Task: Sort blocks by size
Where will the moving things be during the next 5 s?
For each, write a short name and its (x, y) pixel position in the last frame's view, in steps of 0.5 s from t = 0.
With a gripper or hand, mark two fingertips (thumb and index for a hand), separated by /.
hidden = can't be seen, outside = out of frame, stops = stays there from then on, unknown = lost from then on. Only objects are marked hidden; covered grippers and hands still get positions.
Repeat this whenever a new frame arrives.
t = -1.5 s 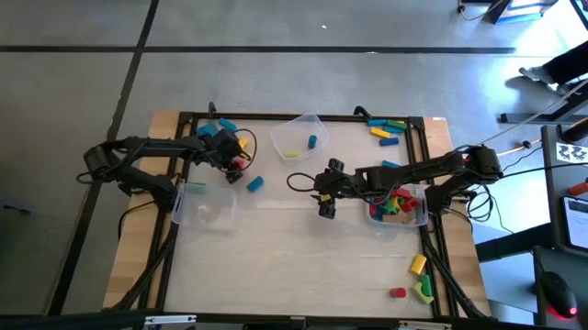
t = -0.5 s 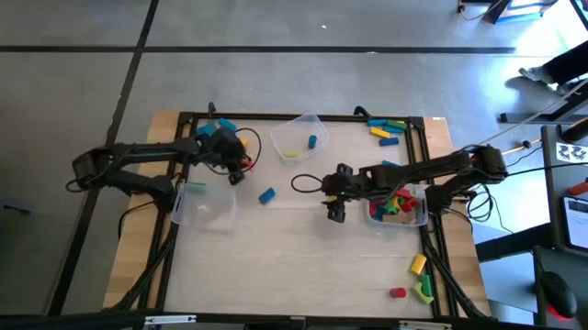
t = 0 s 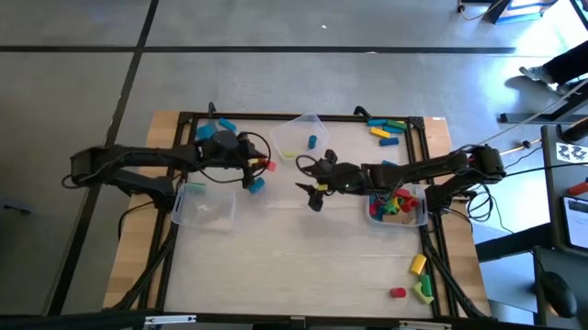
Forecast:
red arch block: (268, 166) (272, 167) (277, 167) (279, 167) (279, 166) (295, 164) (316, 161) hidden hidden (385, 214) (385, 214)
blue cylinder block: (256, 185) (258, 187) (259, 188) (261, 190) (265, 195) (262, 192) (258, 187) (264, 194) stops
robot's left gripper: (268, 158)/(269, 165) (279, 161)/(280, 168) (279, 158)/(280, 164) (281, 161)/(282, 168) (281, 162)/(282, 169) (274, 158)/(274, 171) (264, 153)/(265, 166) stops
robot's right gripper: (296, 183)/(302, 169) (284, 176)/(291, 162) (282, 169)/(288, 155) (276, 169)/(282, 155) (276, 167)/(279, 159) (283, 162)/(286, 154) (323, 170)/(327, 163) (369, 196)/(376, 191) (377, 215)/(389, 210) (365, 175)/(382, 171) (373, 157)/(390, 154)

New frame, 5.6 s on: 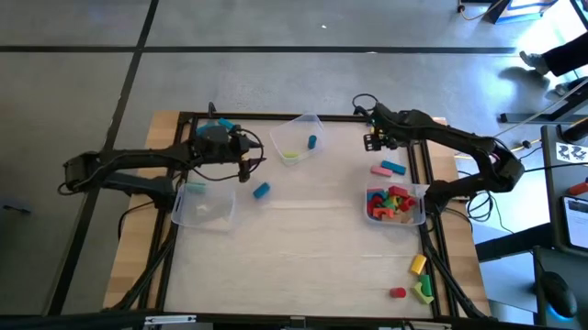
blue cylinder block: (261, 190) (265, 194) (262, 192) (262, 191) (263, 190) (261, 184) (269, 168) (289, 142) (293, 137) (293, 140) (293, 144)
robot's left gripper: (264, 147)/(266, 159) (266, 148)/(269, 160) (259, 165)/(261, 175) (263, 181)/(265, 191) (263, 186)/(266, 195) (262, 181)/(263, 187) (268, 171)/(268, 177) (294, 133)/(296, 140) (294, 131)/(296, 137) (290, 130)/(294, 140) (261, 110)/(267, 122)
robot's right gripper: (378, 144)/(394, 142) (368, 146)/(383, 143) (336, 166)/(347, 156) (336, 164)/(347, 154) (337, 165)/(348, 155) (338, 164)/(349, 153) (338, 164)/(349, 153) (342, 165)/(353, 155) stops

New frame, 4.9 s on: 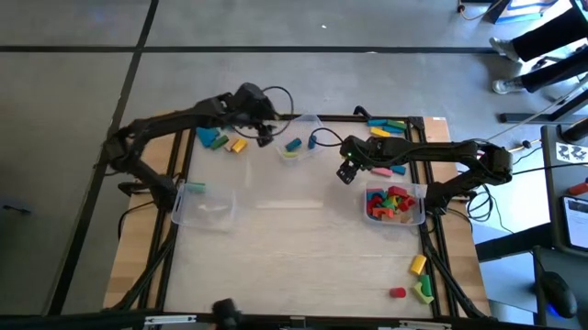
yellow cylinder block: (240, 145) (240, 145) (240, 145) (240, 145) hidden hidden (264, 126) (282, 126) (291, 130) (289, 133) (288, 135)
robot's left gripper: (271, 115)/(276, 127) (229, 116)/(238, 125) (232, 137)/(241, 145) (238, 144)/(245, 152) (241, 147)/(247, 153) (240, 145)/(244, 151) (253, 130)/(257, 136) (277, 127)/(281, 134) (288, 134)/(291, 140) (285, 132)/(290, 141) (253, 113)/(259, 123)

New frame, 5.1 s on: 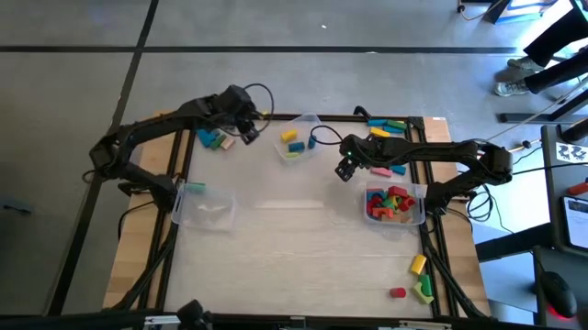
plain wooden block: (228, 142) (228, 142) (228, 142) (228, 142) (228, 142) hidden hidden hidden hidden (285, 146) (285, 147)
robot's left gripper: (246, 113)/(252, 121) (229, 120)/(236, 126) (227, 133)/(234, 139) (229, 139)/(235, 145) (231, 141)/(235, 146) (237, 139)/(241, 144) (260, 127)/(263, 134) (282, 124)/(285, 132) (290, 130)/(292, 137) (279, 131)/(282, 143) (252, 130)/(257, 143)
robot's right gripper: (342, 162)/(354, 151) (342, 162)/(354, 151) (342, 162)/(354, 151) (342, 162)/(354, 151) (342, 162)/(354, 152) (342, 162)/(354, 152) (341, 164)/(353, 153) (341, 163)/(353, 153) (337, 161)/(348, 151) (326, 154)/(337, 144) (311, 155)/(319, 142)

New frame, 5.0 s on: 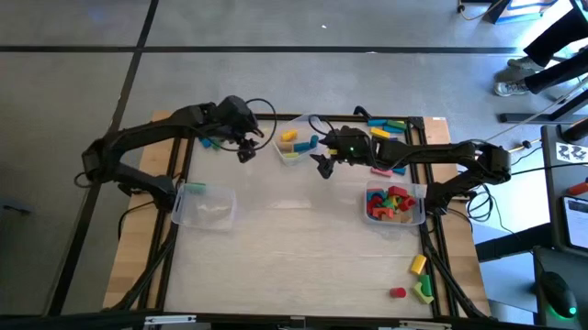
clear plastic container: (204, 206) (204, 206) (204, 206) (204, 209) (212, 217) (231, 223) (231, 221) (228, 221) stops
robot's left gripper: (252, 130)/(257, 143) (231, 141)/(236, 153) (215, 155)/(220, 167) (200, 167)/(204, 179) (198, 179)/(200, 191) (199, 181)/(202, 192) (198, 182)/(200, 194) (198, 185)/(199, 191) (198, 175)/(199, 182) (211, 159)/(213, 167) (256, 133)/(259, 141)
robot's right gripper: (311, 155)/(319, 142) (309, 161)/(317, 148) (302, 172)/(307, 156) stops

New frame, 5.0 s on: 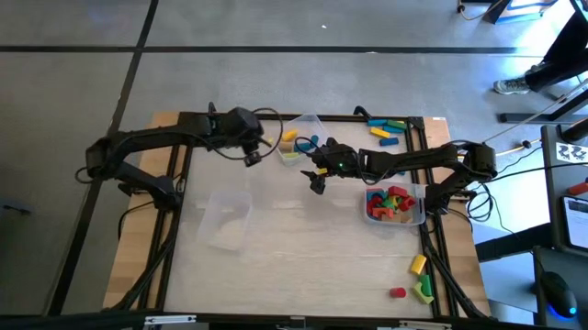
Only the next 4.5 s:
blue cylinder block: (301, 147) (301, 147) (301, 147) (295, 140) stops
yellow cylinder block: (288, 136) (288, 136) (288, 135) (285, 127) (291, 124) stops
lime green block: (291, 155) (291, 155) (291, 155) (283, 145) stops
operator's hand: outside outside (243, 324)/(242, 311) (234, 315)/(235, 298) (229, 318)/(231, 302) outside outside outside outside outside
robot's left gripper: (256, 133)/(259, 141) (289, 128)/(292, 135) (287, 129)/(289, 135) (279, 115)/(282, 122) (279, 112)/(284, 123) (271, 110)/(276, 121) (263, 126)/(267, 137) (264, 130)/(269, 141) stops
robot's right gripper: (301, 170)/(308, 155) (303, 171)/(309, 156) (303, 170)/(309, 155) (303, 170)/(309, 155) (304, 167)/(311, 152) (317, 152)/(328, 139) (353, 141)/(367, 133) (349, 174)/(361, 164) (354, 229)/(367, 221) (372, 265)/(389, 262)

